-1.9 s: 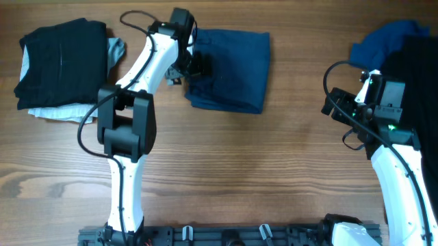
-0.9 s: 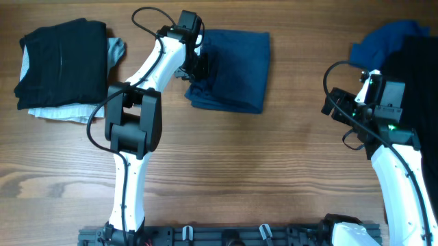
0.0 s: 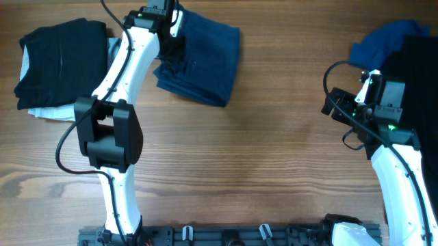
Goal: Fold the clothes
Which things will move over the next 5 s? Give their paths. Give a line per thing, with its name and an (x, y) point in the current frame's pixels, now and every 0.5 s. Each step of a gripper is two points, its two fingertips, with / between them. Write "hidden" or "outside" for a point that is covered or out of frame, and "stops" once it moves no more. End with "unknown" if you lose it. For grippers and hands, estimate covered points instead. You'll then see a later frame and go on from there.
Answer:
folded blue garment: (200, 57) (153, 49) (113, 43) (72, 37) (68, 38) (76, 38) (86, 33) (86, 41) (69, 47) (62, 53) (60, 56)
robot's left gripper: (171, 53)/(172, 53) (132, 38)/(133, 38) (76, 32)/(77, 33) (44, 20)/(45, 20) (41, 28)/(42, 28) (58, 20)/(59, 20) (64, 11)/(65, 11) (69, 24)/(70, 24) (41, 44)/(42, 44) (19, 53)/(29, 52) (3, 48)/(7, 45)

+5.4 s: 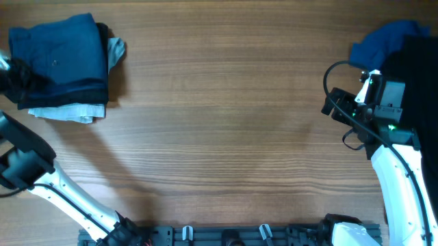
robot's left gripper: (47, 80)/(47, 80) (45, 50)/(45, 50) (90, 46)/(91, 45) (109, 77)/(110, 76) (78, 52)/(96, 30) stops
robot's right gripper: (329, 97)/(362, 110) (329, 97)/(362, 110) (329, 97)/(362, 110) (329, 97)/(362, 110) (329, 97)/(362, 110) (329, 97)/(362, 110) (332, 94)/(366, 106) (340, 111)/(383, 113) (323, 118)/(355, 119) (318, 120)/(355, 118) (306, 127)/(343, 124)

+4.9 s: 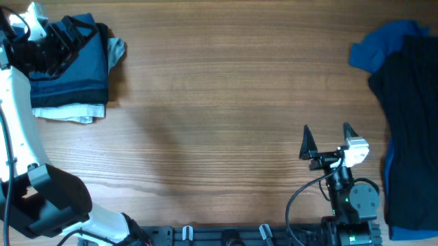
robot's left gripper: (78, 53)/(96, 30) (78, 53)/(96, 30) (78, 53)/(96, 30) (71, 46)/(94, 25) (131, 54)/(168, 58) (143, 110)/(174, 116) (129, 126)/(161, 128) (126, 132)/(158, 132) (123, 130)/(156, 130) stops

